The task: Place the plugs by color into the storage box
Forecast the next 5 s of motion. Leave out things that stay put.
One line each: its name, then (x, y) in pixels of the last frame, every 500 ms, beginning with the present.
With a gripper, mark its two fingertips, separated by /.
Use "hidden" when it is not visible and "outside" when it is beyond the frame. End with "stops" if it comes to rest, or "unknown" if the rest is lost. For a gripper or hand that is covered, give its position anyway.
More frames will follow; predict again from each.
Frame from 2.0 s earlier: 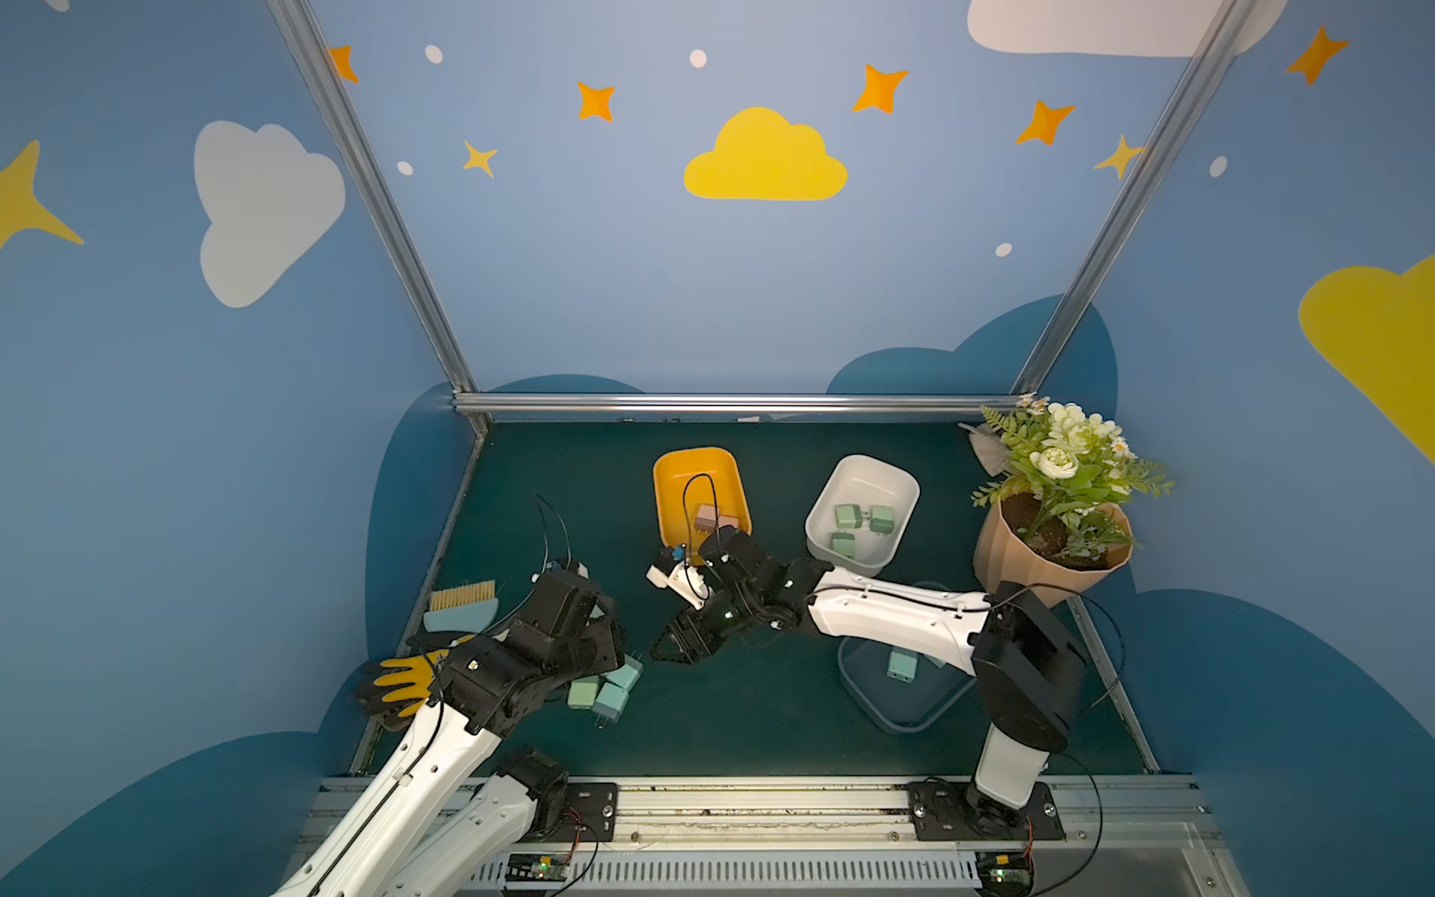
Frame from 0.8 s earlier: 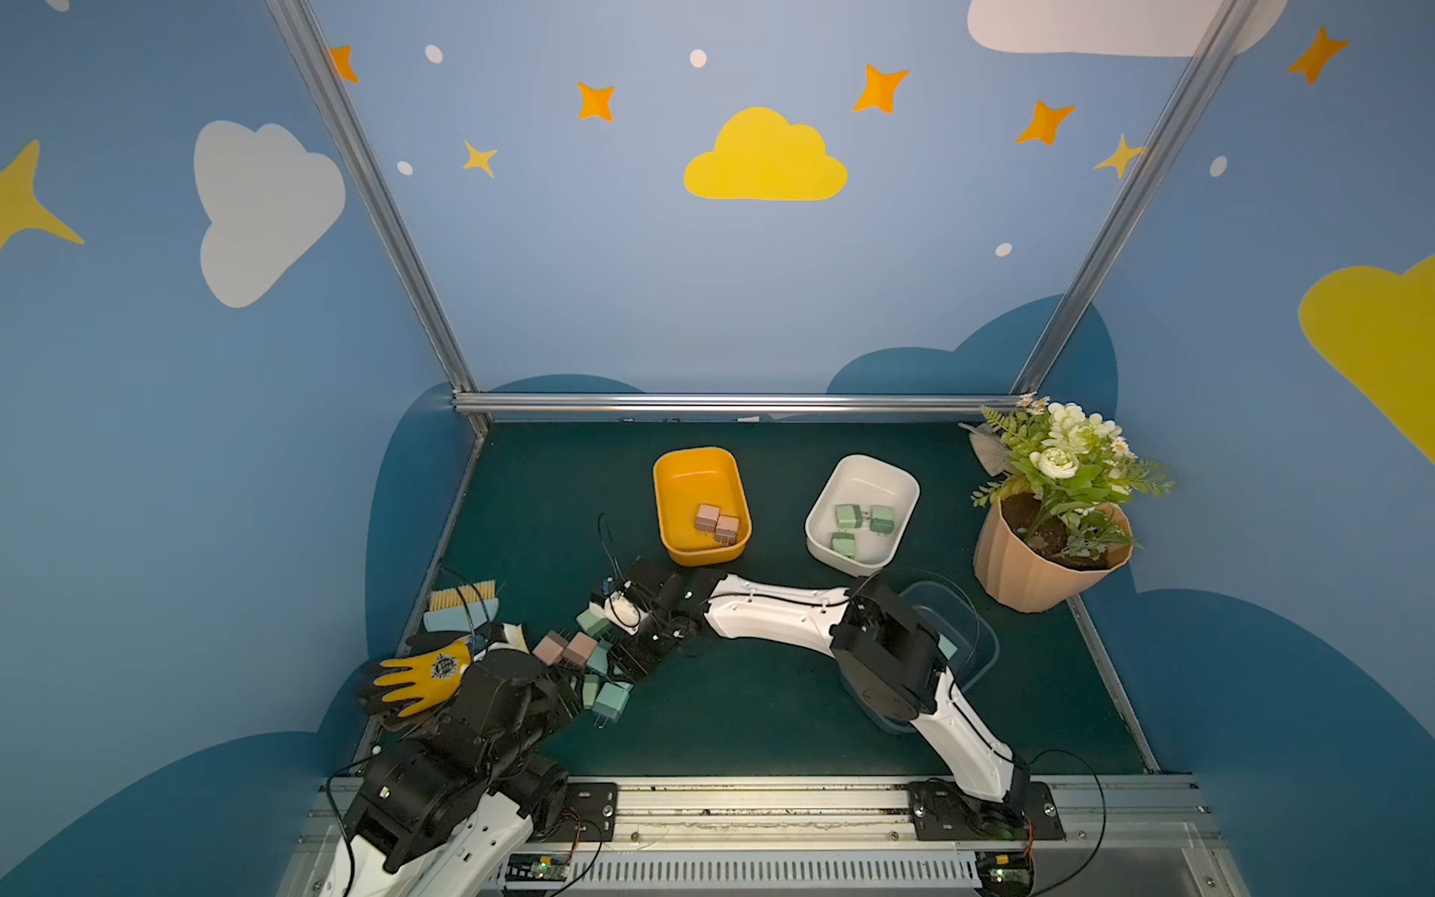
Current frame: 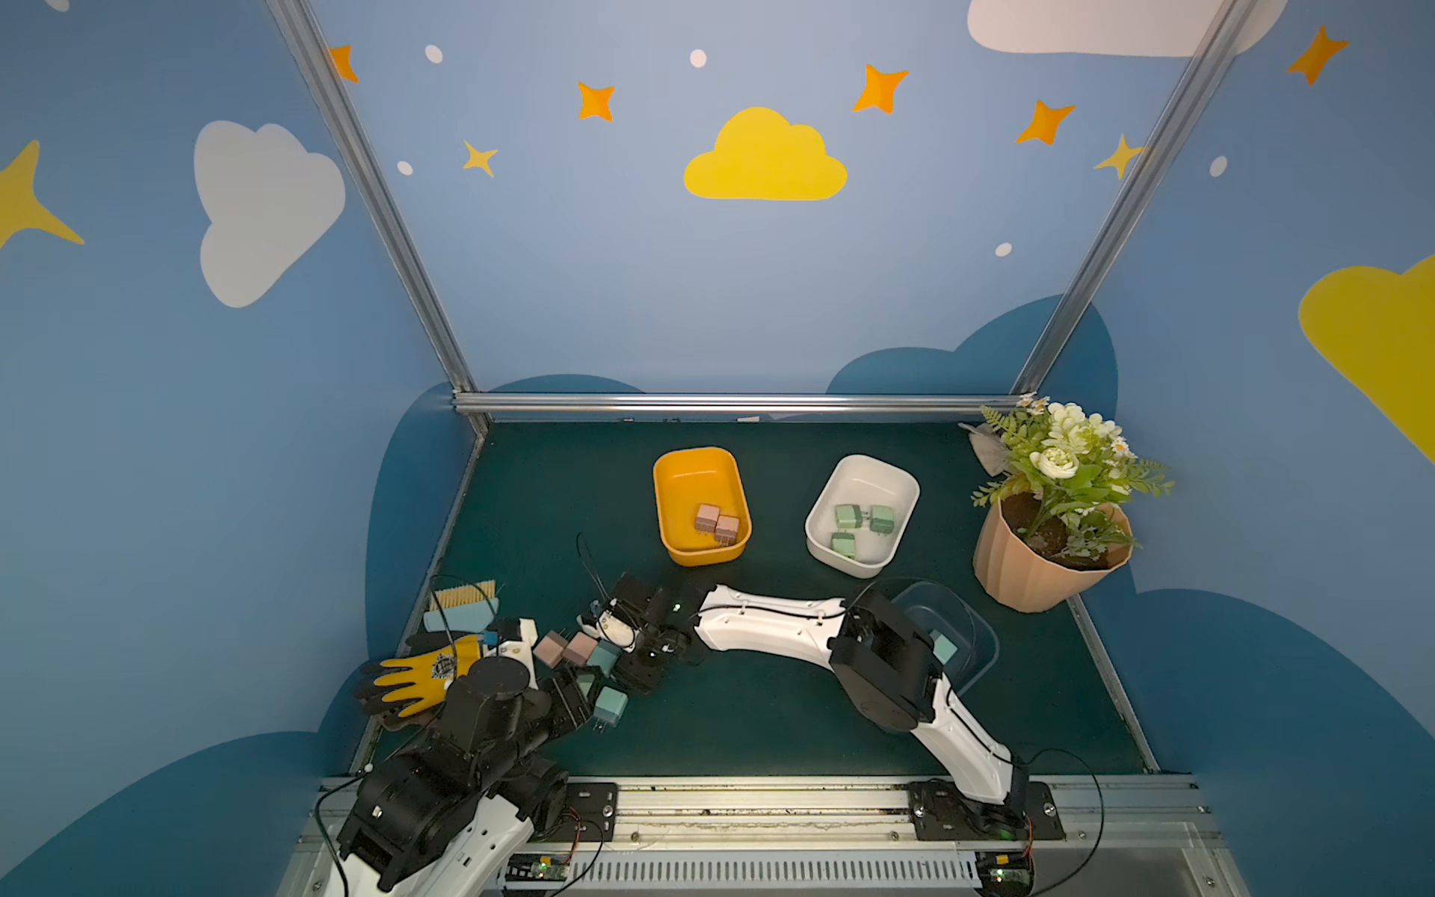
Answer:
teal plug: hidden hidden (687, 617) (768, 616) (834, 650) hidden hidden (870, 682) stops
left gripper: (596, 675)/(594, 702) (625, 654)/(622, 677) (662, 626)/(657, 645) (731, 585)/(725, 600) (795, 597)/(788, 608) (831, 605)/(822, 616) (836, 605)/(827, 615) (841, 605)/(832, 614) (770, 588)/(761, 605) (660, 602)/(647, 627) (581, 633)/(557, 662)
right gripper: (619, 671)/(641, 688) (641, 641)/(661, 659) (676, 614)/(694, 633) (758, 614)/(776, 636) (833, 649)/(849, 674) (871, 659)/(883, 686) (866, 656)/(880, 683) (861, 653)/(877, 679) (824, 622)/(840, 647) (756, 609)/(774, 631) (712, 616)/(734, 638)

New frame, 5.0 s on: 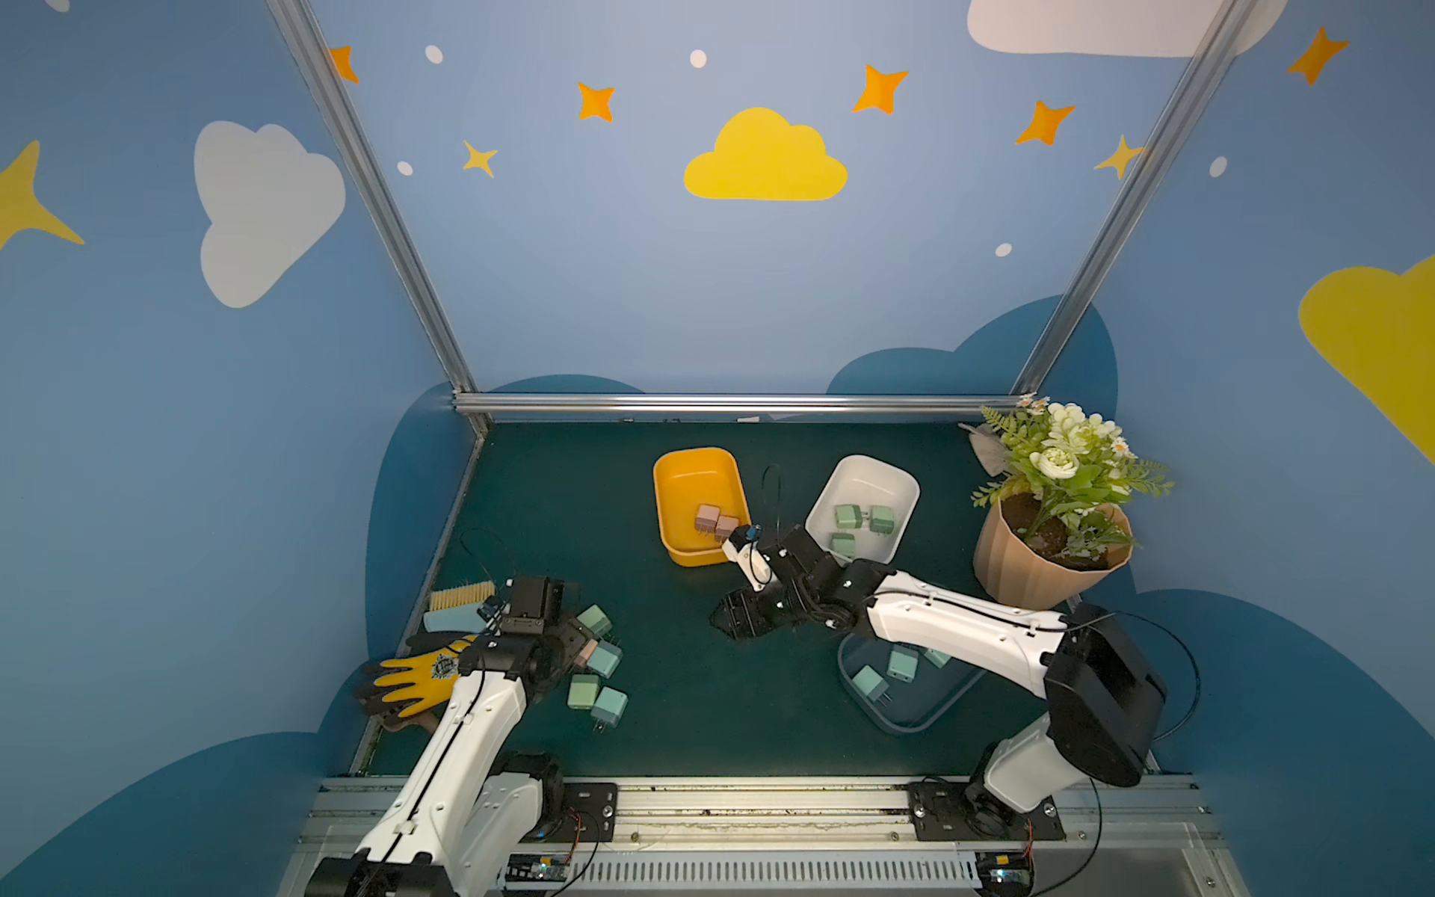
left gripper: (578, 635)/(554, 664) (569, 633)/(542, 666) (565, 630)/(538, 664) (567, 630)/(540, 664) (569, 630)/(544, 660) (573, 628)/(551, 653) (584, 599)/(561, 625) (655, 529)/(633, 553) (715, 481)/(694, 502) (717, 478)/(694, 500) (688, 508)/(675, 533)
right gripper: (711, 617)/(733, 639) (711, 597)/(735, 617) (662, 641)/(689, 651) (662, 650)/(689, 661) (664, 646)/(691, 658) (664, 646)/(691, 657) (685, 613)/(710, 626) (718, 586)/(739, 602) (746, 582)/(763, 601) (745, 591)/(765, 611) (723, 598)/(744, 617)

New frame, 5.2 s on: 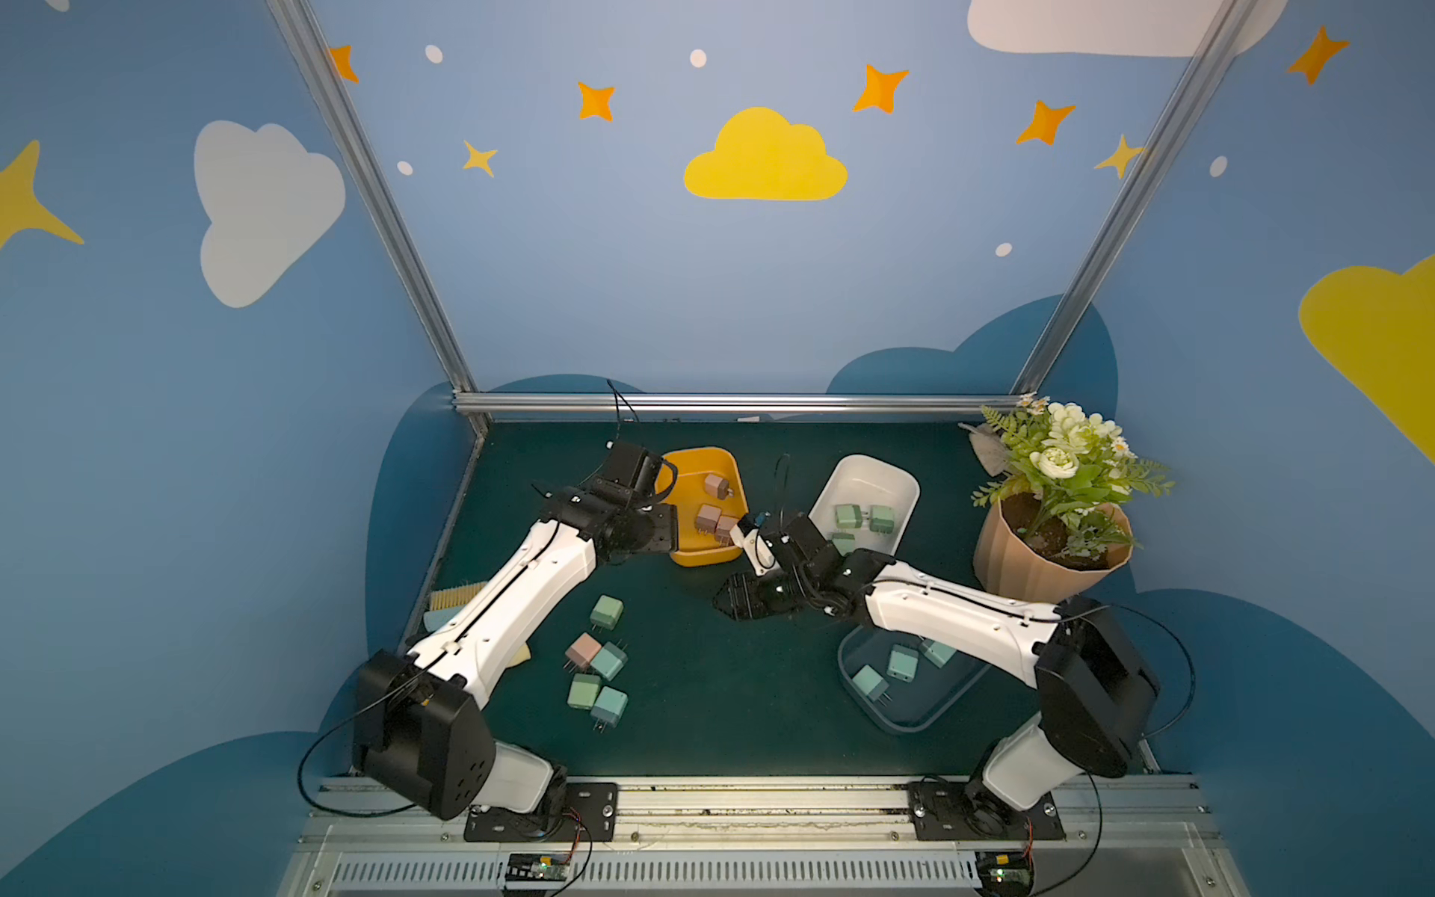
left gripper: (675, 523)/(666, 549) (628, 592)/(619, 623) (611, 626)/(606, 655) (608, 649)/(601, 678) (608, 669)/(599, 699) (608, 689)/(597, 720) (609, 693)/(598, 724) (608, 694)/(595, 731) (605, 696)/(589, 741) (603, 697)/(587, 744) (609, 688)/(594, 734)
right gripper: (713, 601)/(735, 619) (675, 603)/(697, 619) (634, 641)/(656, 654) (617, 654)/(641, 668) (605, 662)/(632, 676) (594, 669)/(623, 685) (590, 673)/(620, 689) (590, 674)/(618, 690) (590, 672)/(617, 688) stops

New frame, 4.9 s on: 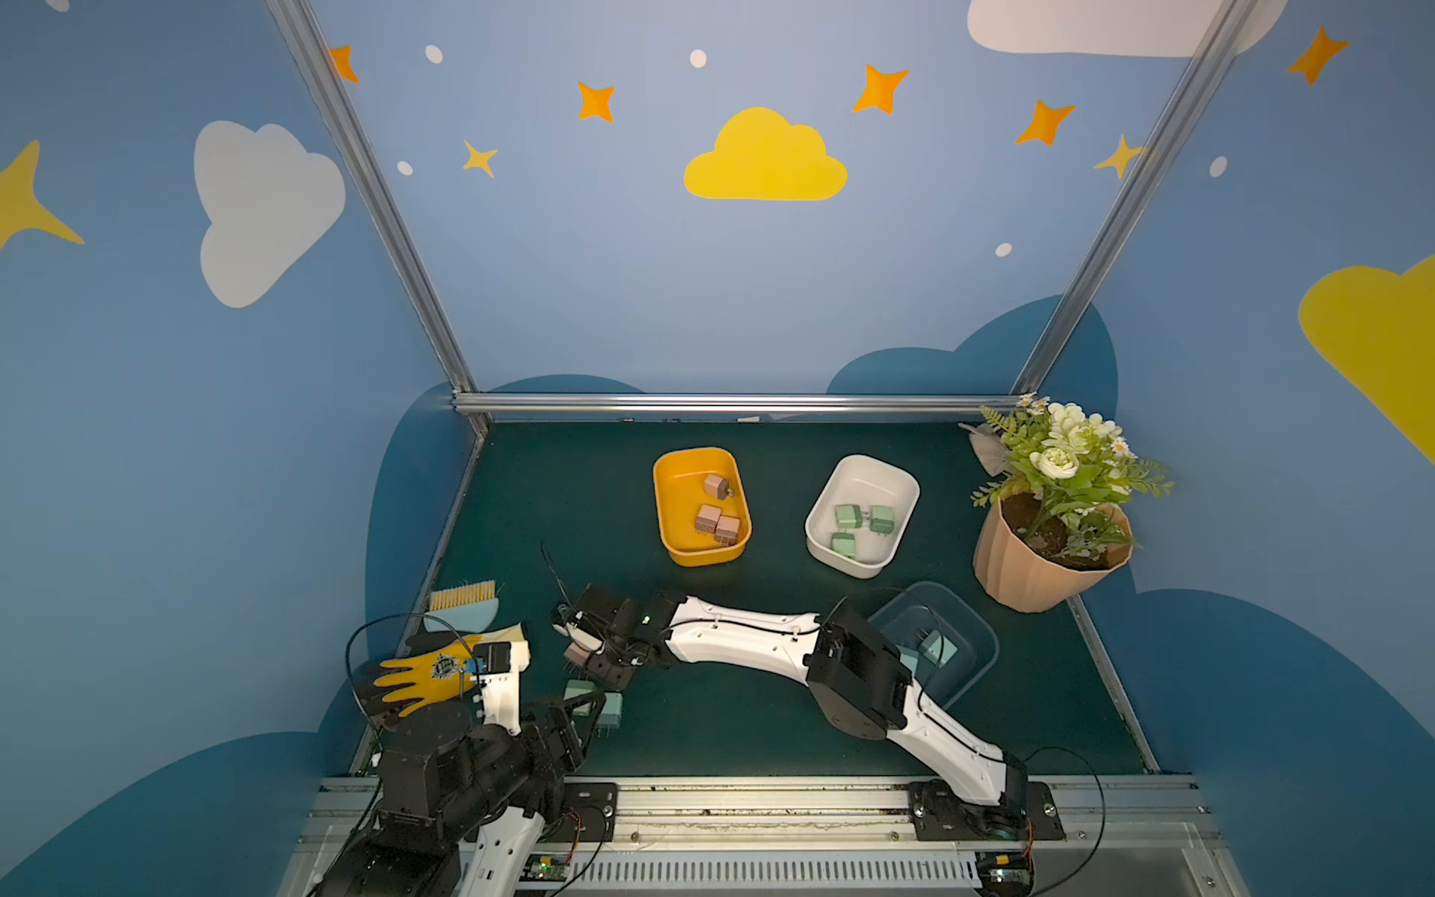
left gripper: (603, 695)/(587, 742) (632, 660)/(618, 700) (661, 625)/(649, 657) (691, 590)/(679, 614) (794, 583)/(785, 598) (834, 594)/(823, 605) (836, 597)/(827, 608) (830, 599)/(821, 610) (717, 579)/(711, 601) (623, 626)/(610, 653) (618, 642)/(589, 668)
right gripper: (590, 673)/(617, 688) (641, 650)/(667, 667) (693, 626)/(717, 645) (744, 603)/(767, 623) (824, 620)/(847, 642) (872, 638)/(896, 652) (865, 632)/(897, 646) (863, 626)/(892, 641) (821, 592)/(841, 614) (702, 603)/(724, 621) (685, 613)/(707, 627)

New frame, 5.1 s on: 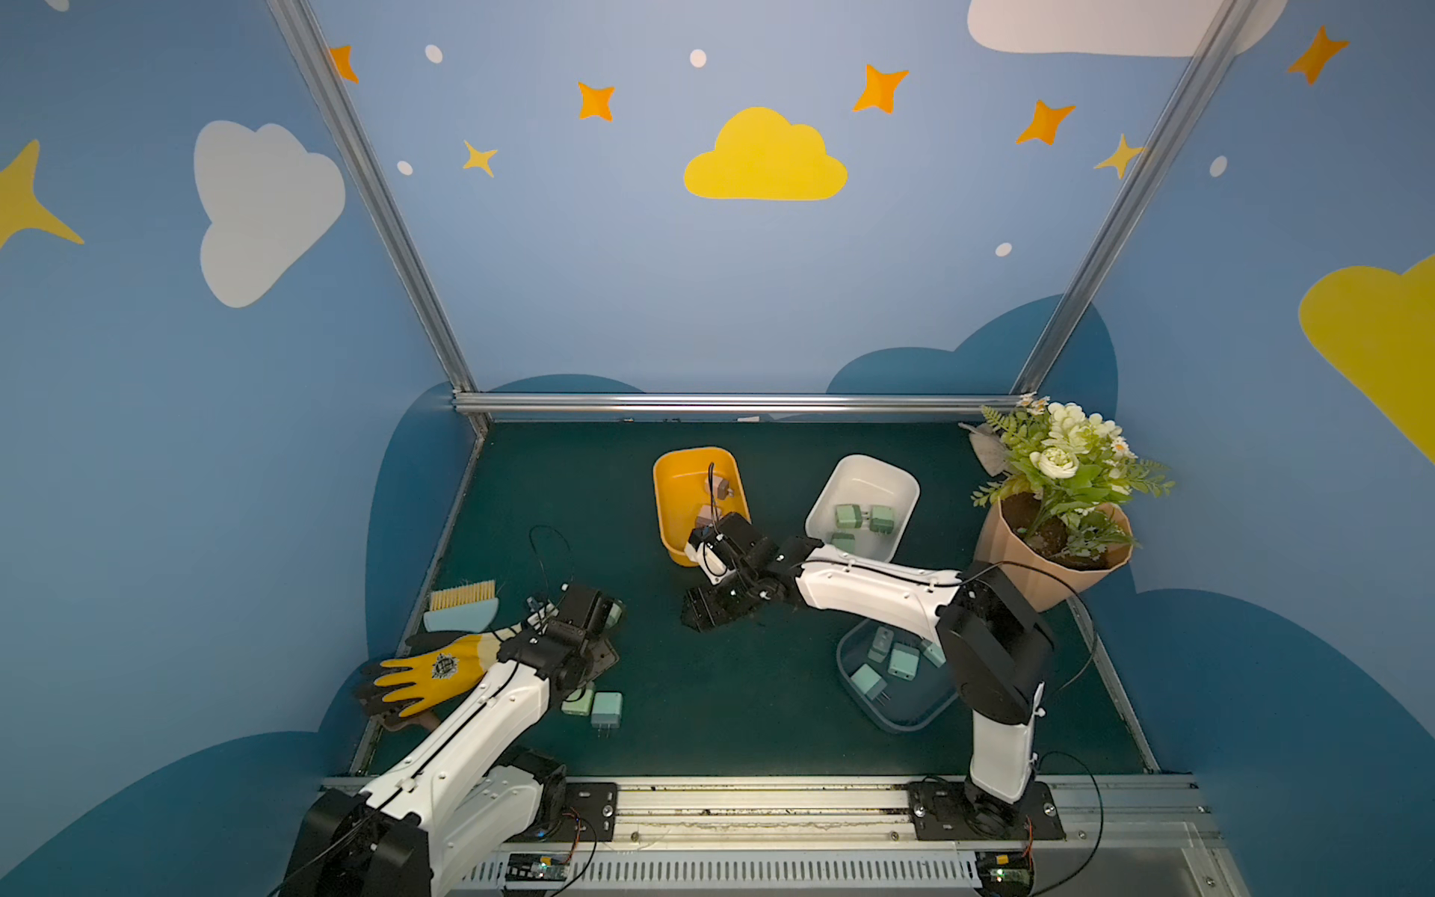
left gripper: (617, 646)/(585, 671) (614, 644)/(578, 666) (617, 641)/(581, 666) (621, 639)/(590, 662) (619, 637)/(589, 659) (617, 635)/(587, 657) (635, 572)/(608, 592) (715, 500)/(693, 523) (731, 491)/(706, 511) (731, 510)/(703, 528) (731, 528)/(701, 545)
right gripper: (682, 614)/(704, 628) (679, 617)/(702, 630) (679, 617)/(702, 630) (682, 617)/(704, 630) (682, 616)/(704, 629) (682, 614)/(704, 628) (700, 579)/(722, 594) (758, 583)/(778, 601) (760, 567)/(780, 588) (750, 580)/(773, 602) (740, 594)/(765, 616)

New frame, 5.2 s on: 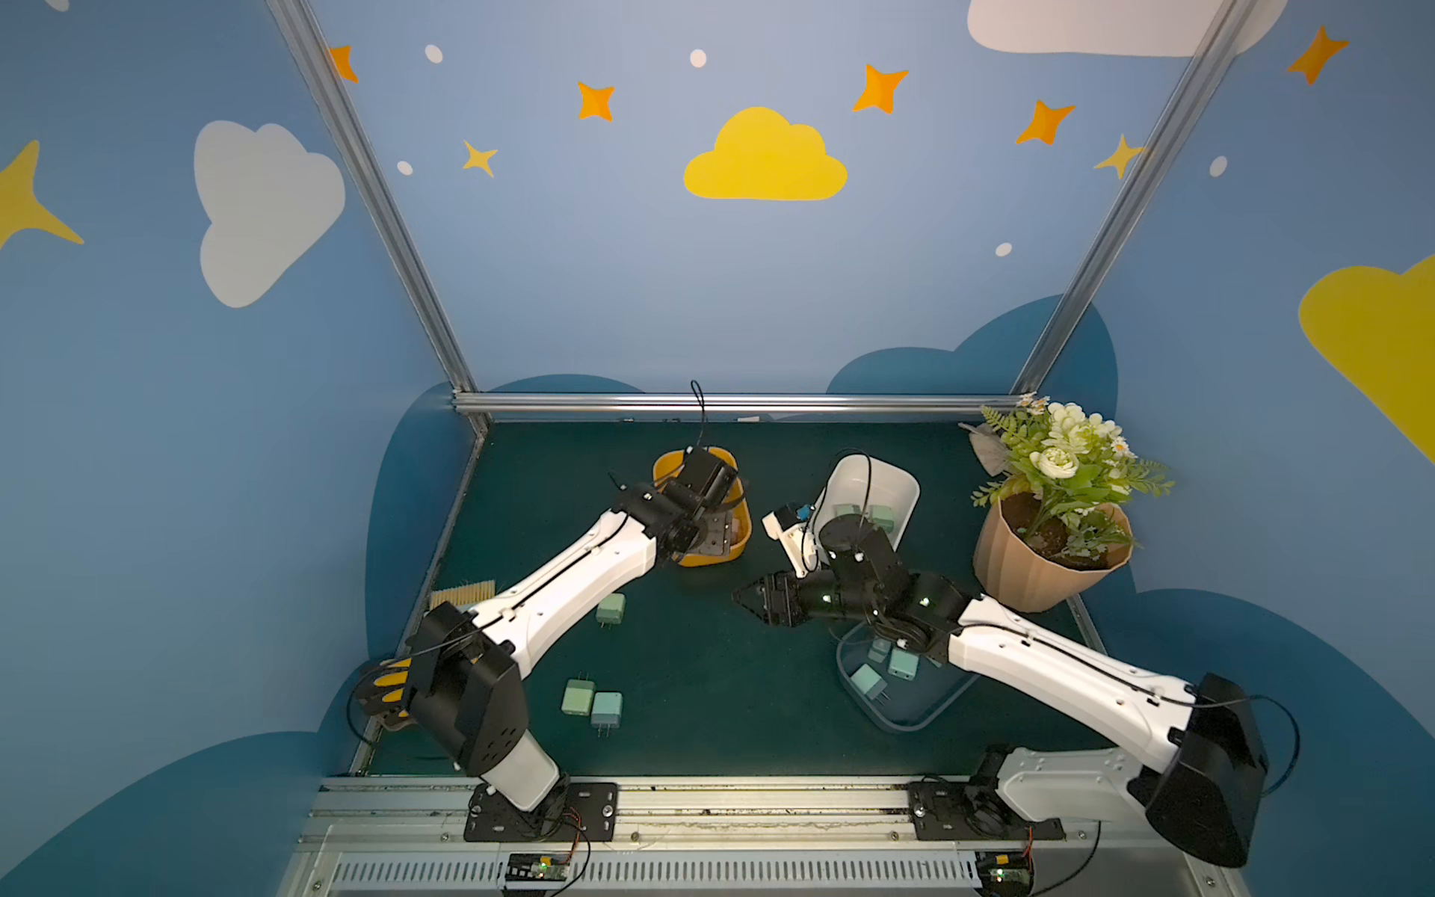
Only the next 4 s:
left gripper: (731, 536)/(700, 552) (678, 640)/(643, 653) (648, 688)/(608, 704) (635, 717)/(587, 735) (635, 718)/(590, 736) (639, 715)/(601, 731) (639, 718)/(601, 733) (650, 699)/(613, 713) (659, 684)/(623, 697)
right gripper: (735, 599)/(762, 621) (726, 640)/(758, 666) (703, 661)/(736, 687) (693, 650)/(725, 674) (702, 644)/(733, 668) (697, 655)/(688, 682) (702, 664)/(693, 691) (711, 655)/(700, 681) (717, 648)/(706, 673)

